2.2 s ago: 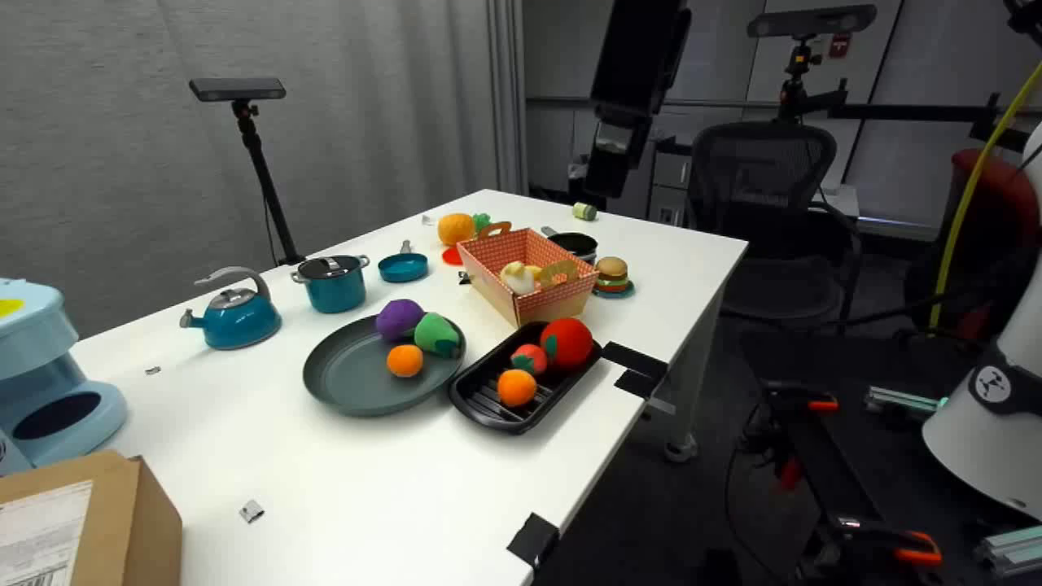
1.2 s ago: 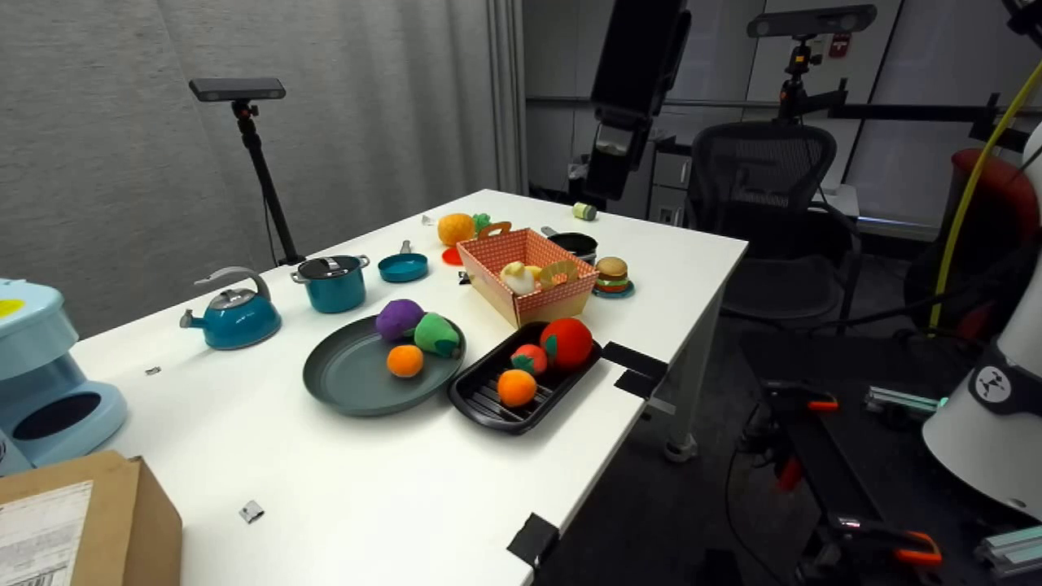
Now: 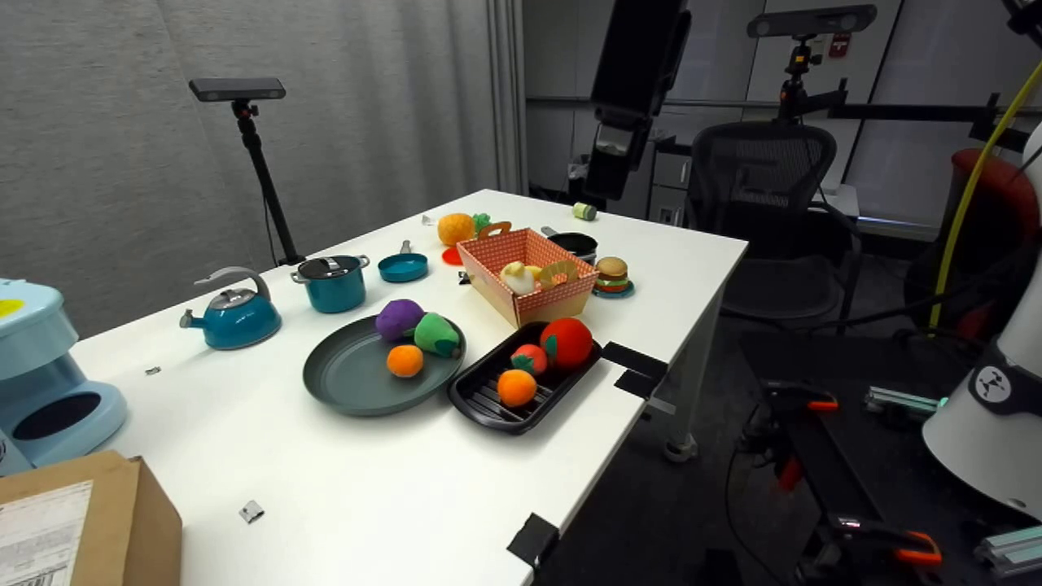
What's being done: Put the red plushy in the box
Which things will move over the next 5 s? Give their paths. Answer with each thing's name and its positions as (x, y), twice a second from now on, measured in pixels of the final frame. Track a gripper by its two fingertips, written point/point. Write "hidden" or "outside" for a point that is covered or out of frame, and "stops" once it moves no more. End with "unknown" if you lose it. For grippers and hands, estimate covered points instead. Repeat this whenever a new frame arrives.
gripper: (621, 165)/(602, 191) (621, 165)/(602, 191) (534, 89)/(482, 101) (507, 97)/(444, 121) (549, 92)/(488, 124) (569, 112)/(511, 149) (570, 120)/(513, 158) (595, 204)/(551, 248) (602, 258)/(566, 302) (607, 299)/(577, 344) (597, 304)/(571, 346)

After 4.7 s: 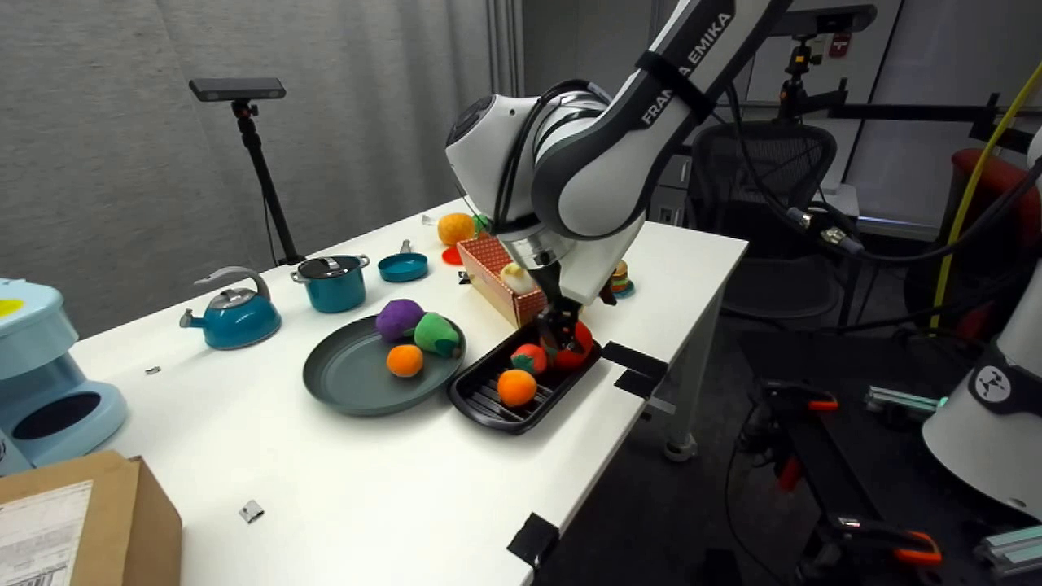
large red plush tomato: (567, 343) (564, 342) (562, 342) (559, 342) (523, 309) (484, 274) (474, 221) (484, 194) (506, 190) (527, 220) (545, 260)
gripper: (608, 303)/(579, 348) (590, 305)/(564, 347) (570, 316)/(547, 359) (566, 326)/(548, 359) (540, 323)/(530, 339) (487, 272)/(476, 284) (477, 208)/(464, 218) (487, 191)/(473, 199) (516, 186)/(502, 192) (538, 196)/(513, 208) (549, 200)/(504, 222)

